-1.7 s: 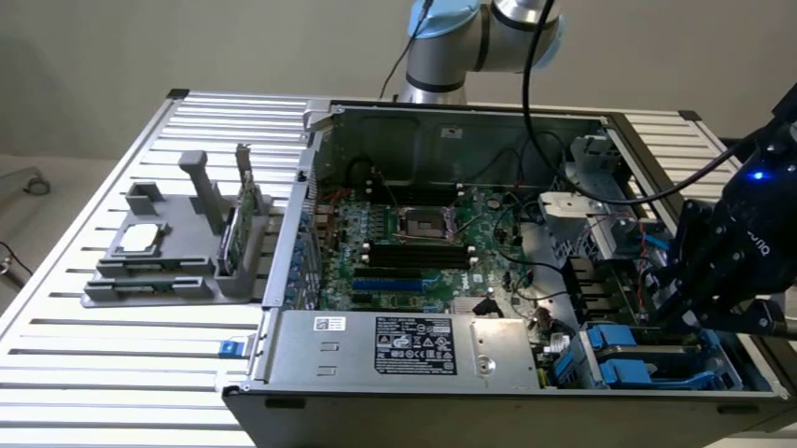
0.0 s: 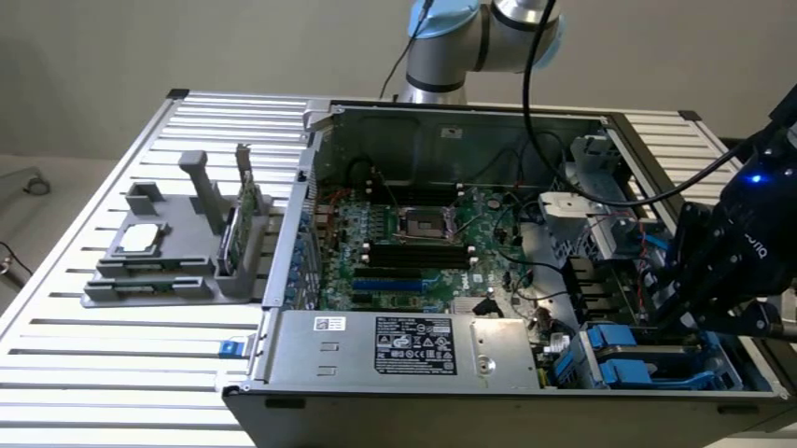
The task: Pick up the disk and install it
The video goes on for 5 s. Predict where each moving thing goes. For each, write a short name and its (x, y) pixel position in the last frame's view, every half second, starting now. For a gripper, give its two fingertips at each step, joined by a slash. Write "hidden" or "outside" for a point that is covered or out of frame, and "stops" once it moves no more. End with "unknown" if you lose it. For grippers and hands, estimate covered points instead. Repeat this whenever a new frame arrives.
gripper: (669, 329)/(666, 323) (671, 329)/(668, 323) (671, 329)/(669, 323) (669, 332)/(666, 325) (668, 332)/(665, 326) (675, 328)/(671, 318) (694, 325)/(681, 296) (690, 325)/(674, 291) (672, 328)/(657, 293) (665, 329)/(650, 294) (665, 329)/(650, 294)

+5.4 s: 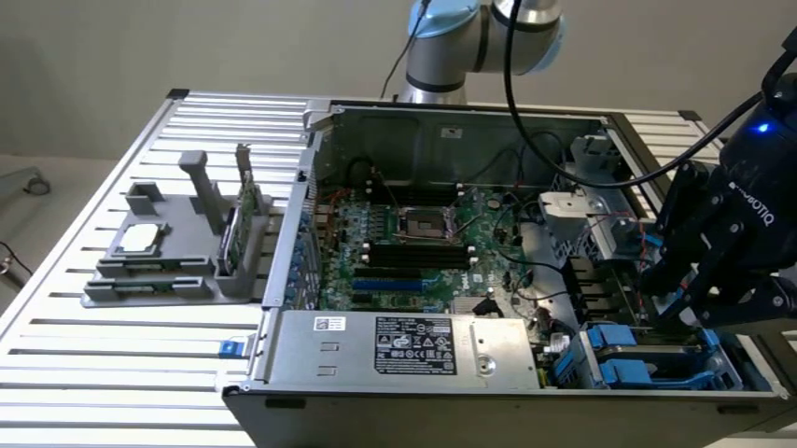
gripper: (665, 329)/(651, 294) (665, 329)/(650, 294) (657, 313)/(643, 280) (654, 307)/(641, 274) (649, 294)/(636, 264) (655, 288)/(641, 259) (663, 290)/(648, 261) (663, 291)/(648, 262) stops

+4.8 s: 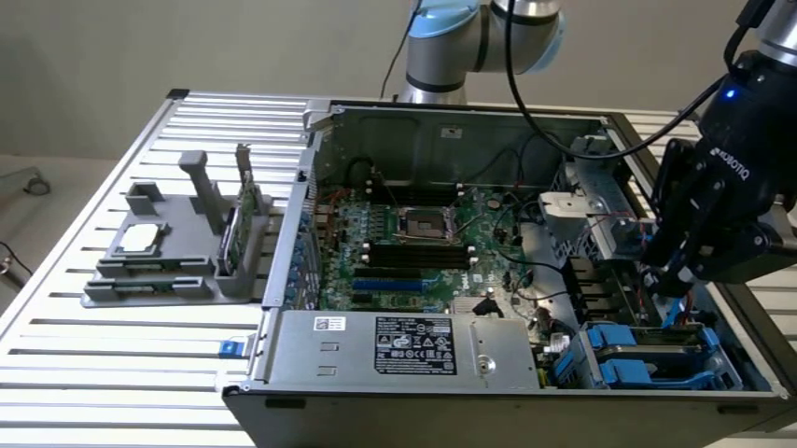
gripper: (667, 294)/(652, 265) (668, 295)/(653, 267) (668, 295)/(655, 270) (664, 288)/(660, 279) (664, 288)/(660, 280) (666, 301)/(661, 292) (664, 314)/(659, 305) (658, 315)/(653, 306) (654, 316)/(649, 306) stops

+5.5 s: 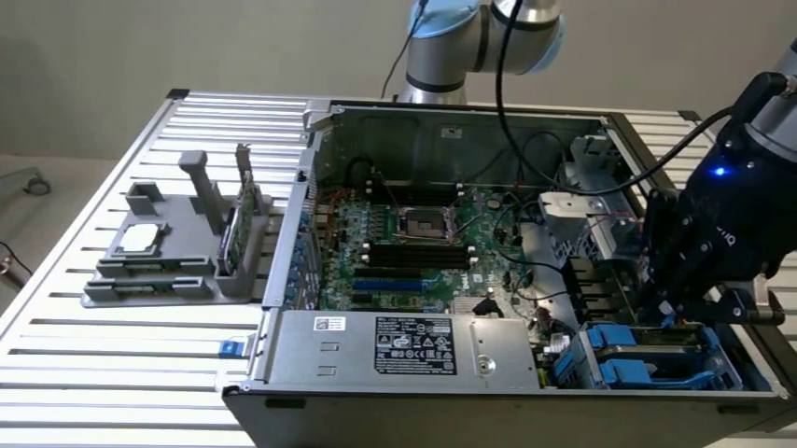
gripper: (649, 316)/(644, 307) (655, 322)/(650, 312) (659, 329)/(654, 319) (658, 328)/(653, 318) (657, 325)/(652, 315) (655, 323)/(650, 313) (654, 320)/(650, 310) (653, 318)/(649, 308) (653, 322)/(649, 312) stops

